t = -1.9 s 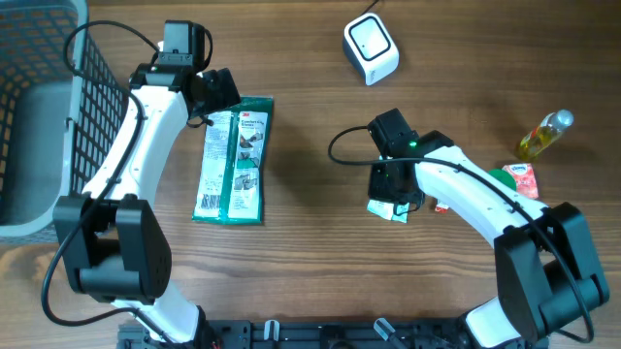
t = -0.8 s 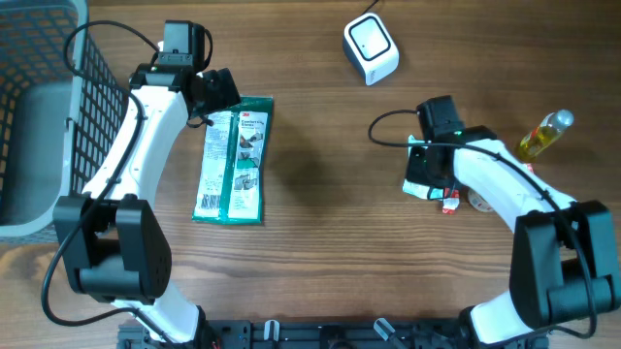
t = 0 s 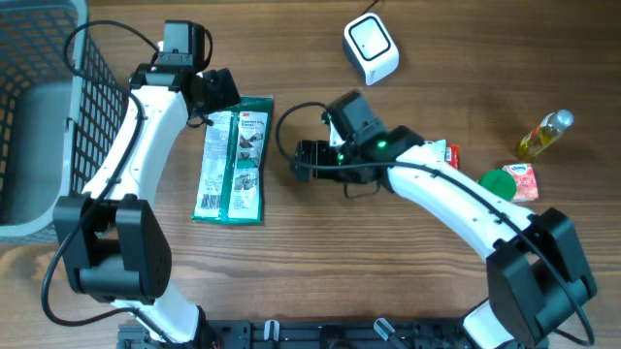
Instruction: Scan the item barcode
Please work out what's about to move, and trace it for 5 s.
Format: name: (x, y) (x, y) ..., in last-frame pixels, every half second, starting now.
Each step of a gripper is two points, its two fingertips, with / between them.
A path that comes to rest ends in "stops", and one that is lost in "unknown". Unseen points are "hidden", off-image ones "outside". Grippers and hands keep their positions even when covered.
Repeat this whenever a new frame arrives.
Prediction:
green 3M gloves package: (234, 160) (234, 160) (234, 160) (234, 160) (234, 159) (252, 159) (275, 167) (292, 178) (297, 184) (297, 185) (301, 172)
robot's left gripper: (186, 111)/(229, 94) (186, 111)/(229, 94) (190, 109)/(233, 92) (188, 120)/(194, 117) (193, 142)/(194, 141) (226, 162)/(226, 162) (262, 170)/(262, 170) (261, 182)/(261, 182) (263, 162)/(268, 161) (287, 183)/(290, 183) (293, 173)/(293, 173)
robot's right gripper: (293, 166)/(334, 169) (303, 158)/(346, 163) (304, 157)/(347, 162) (304, 157)/(347, 162) (304, 157)/(347, 162) (308, 163)/(351, 168) (310, 166)/(354, 170) (311, 167)/(354, 171) (313, 166)/(356, 171) (342, 159)/(383, 173) (343, 159)/(383, 173)

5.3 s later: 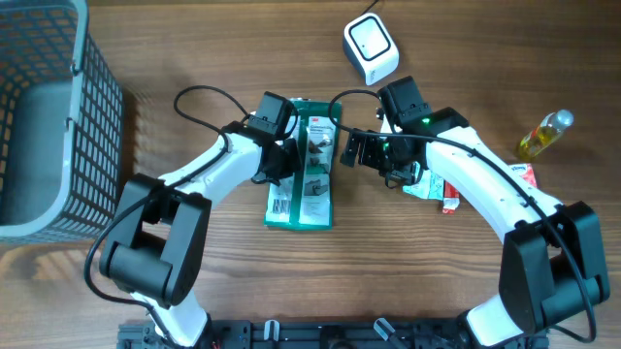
green 3M gloves package: (303, 165) (302, 165) (304, 164) (305, 163) (305, 163) (305, 164) (306, 164) (307, 165) (307, 165) (307, 166) (326, 118)
robot's left gripper: (289, 170)/(289, 170) (274, 158)/(274, 158) (284, 172)/(284, 172) (284, 172)/(284, 172) (284, 172)/(284, 172) (285, 172)/(285, 172) (238, 125)/(239, 125) (152, 134)/(196, 115) stops
robot's right gripper: (343, 159)/(383, 173) (331, 165)/(370, 176) (322, 170)/(353, 179) (297, 172)/(316, 179) (305, 178)/(313, 181) (310, 183)/(310, 183) (310, 183)/(310, 184) (310, 183)/(310, 184) (310, 183)/(310, 184) (310, 184)/(310, 184) (340, 161)/(341, 161)

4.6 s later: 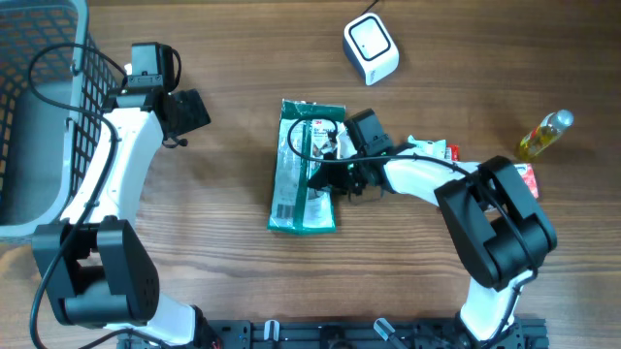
green 3M gloves package: (308, 167) (331, 106) (357, 41) (372, 7) (363, 21) (359, 19) (377, 103) (382, 162) (377, 173) stops
robot's right gripper: (311, 186)/(311, 186) (348, 145)/(348, 145) (359, 51)/(359, 51) outside (340, 28)/(340, 28) (338, 31)/(338, 31) (391, 103)/(392, 103) (387, 174)/(400, 174) (376, 164)/(422, 163) (351, 93)/(395, 94) (352, 82)/(398, 83)

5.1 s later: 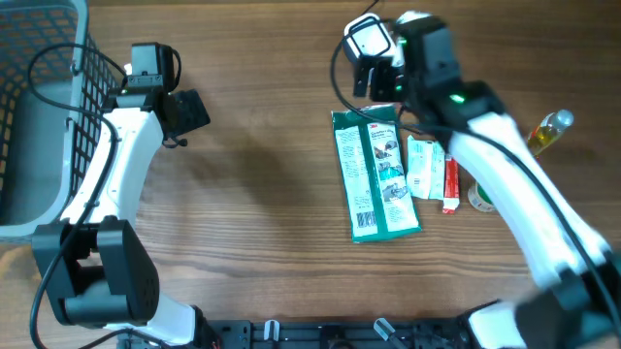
robot's left gripper: (151, 134)/(195, 115) (151, 134)/(195, 115) (151, 134)/(195, 115) (151, 134)/(195, 115) (151, 134)/(195, 115) (151, 134)/(195, 115) (151, 134)/(195, 115) (151, 134)/(195, 115) (151, 134)/(195, 115) (146, 128)/(191, 108) (75, 137)/(134, 105)
robot's right gripper: (360, 63)/(410, 65) (505, 87)/(574, 85) (555, 173)/(619, 177) (510, 189)/(584, 175) (462, 171)/(519, 165) (441, 180)/(492, 177) stops

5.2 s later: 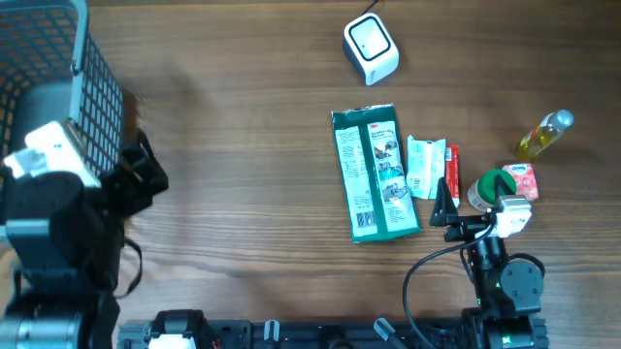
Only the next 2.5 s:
robot's left gripper: (81, 166)/(142, 136) (127, 164)/(180, 151) (121, 171)/(181, 182) (155, 168)/(206, 175) (178, 185)/(225, 186) (177, 184)/(225, 187)

